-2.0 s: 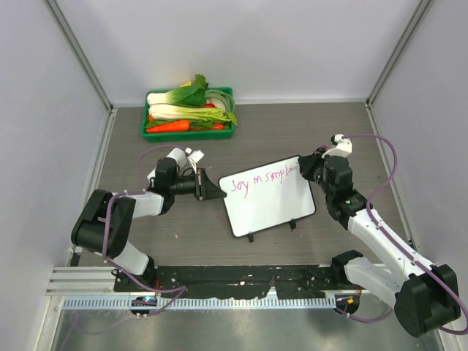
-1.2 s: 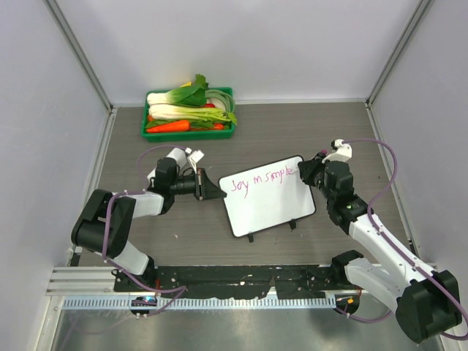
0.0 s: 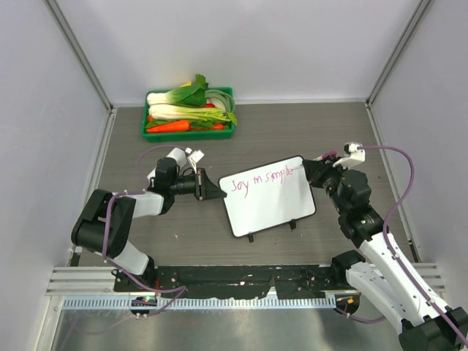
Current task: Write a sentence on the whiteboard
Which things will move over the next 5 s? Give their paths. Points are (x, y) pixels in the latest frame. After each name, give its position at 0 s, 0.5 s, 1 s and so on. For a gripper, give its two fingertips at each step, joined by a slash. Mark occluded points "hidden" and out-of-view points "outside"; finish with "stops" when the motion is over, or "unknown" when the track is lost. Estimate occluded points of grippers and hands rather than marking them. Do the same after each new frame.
white marker with magenta cap: (314, 161) (310, 165) (308, 170) (307, 171) (307, 172) (306, 173) (299, 176) (280, 181) (267, 183) (257, 188) (253, 191)
robot's right gripper: (305, 161)/(308, 162) (301, 167)/(303, 167) (299, 171)/(302, 171) (299, 172)/(301, 172) (299, 173)/(301, 174) (298, 174)/(301, 174) (296, 178)/(298, 178) (273, 183)/(276, 182) (259, 184)/(262, 183) (250, 191)/(252, 190) (246, 194)/(249, 193)

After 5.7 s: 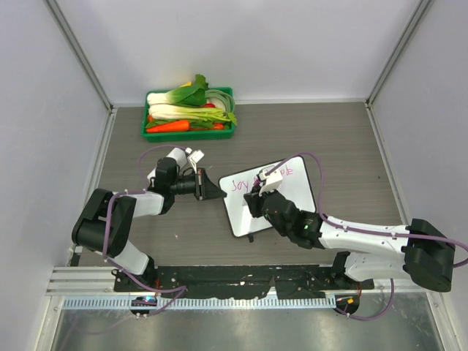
robot's right gripper: (246, 195)/(249, 194) (249, 193)/(252, 192) (249, 193)/(252, 192) (251, 195)/(254, 195) (249, 200)/(252, 199) (248, 199)/(251, 199) (251, 191)/(254, 190) (250, 191)/(253, 190) (250, 190)/(253, 190) (254, 189)/(257, 188) (253, 191)/(257, 191)

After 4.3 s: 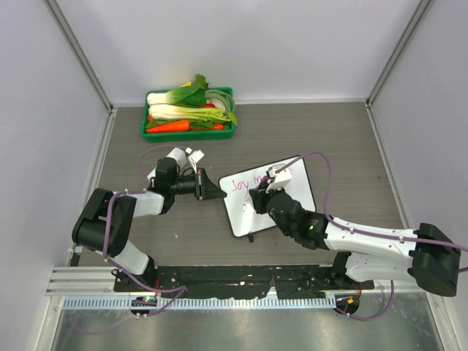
white marker with magenta cap: (257, 189) (258, 190) (257, 191) (258, 192) (260, 192) (261, 191) (262, 189) (264, 190) stops
robot's right gripper: (252, 190)/(255, 189) (254, 191)/(257, 190) (252, 192)/(255, 191) (254, 194)/(257, 193) (255, 193)/(258, 192) (254, 191)/(257, 191) (258, 189)/(261, 189) (258, 191)/(261, 190) (261, 193)/(264, 193) (262, 189)/(265, 189) (262, 190)/(265, 189)

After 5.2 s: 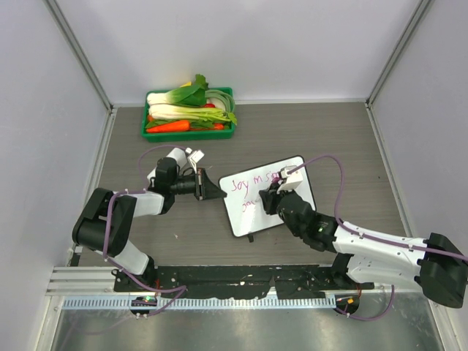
white marker with magenta cap: (267, 190) (267, 194) (265, 197) (273, 188) (274, 186) (271, 186) (272, 187) (273, 189) (271, 189) (277, 186) (279, 188)
robot's right gripper: (262, 191)/(265, 190) (261, 196)/(264, 195) (260, 199)/(263, 199) (267, 190)/(270, 189) (268, 188)/(271, 188) (265, 187)/(268, 187) (267, 189)/(270, 189) (268, 190)/(270, 190) (265, 191)/(268, 191) (269, 187)/(272, 187) (272, 190)/(275, 189)

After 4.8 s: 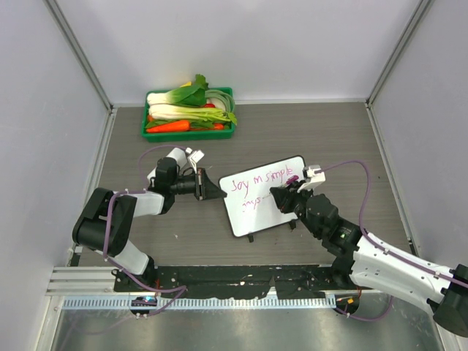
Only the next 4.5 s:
white marker with magenta cap: (279, 187) (277, 190) (277, 191) (277, 191) (278, 195) (285, 210) (291, 233) (292, 235) stops
robot's left gripper: (226, 195)/(226, 195) (226, 195)/(226, 195) (226, 194)/(226, 195) (226, 194)/(226, 195) (219, 194)/(226, 199) (211, 181)/(222, 187) (194, 182)/(208, 177) (187, 190)/(204, 178) (182, 195)/(201, 182) (169, 190)/(193, 180)
robot's right gripper: (272, 188)/(275, 188) (271, 194)/(274, 193) (271, 193)/(274, 193) (271, 190)/(273, 190) (270, 197)/(272, 197) (277, 214)/(279, 214) (283, 233)/(285, 235) (280, 229)/(290, 244) (264, 192)/(282, 201) (267, 170)/(292, 175)

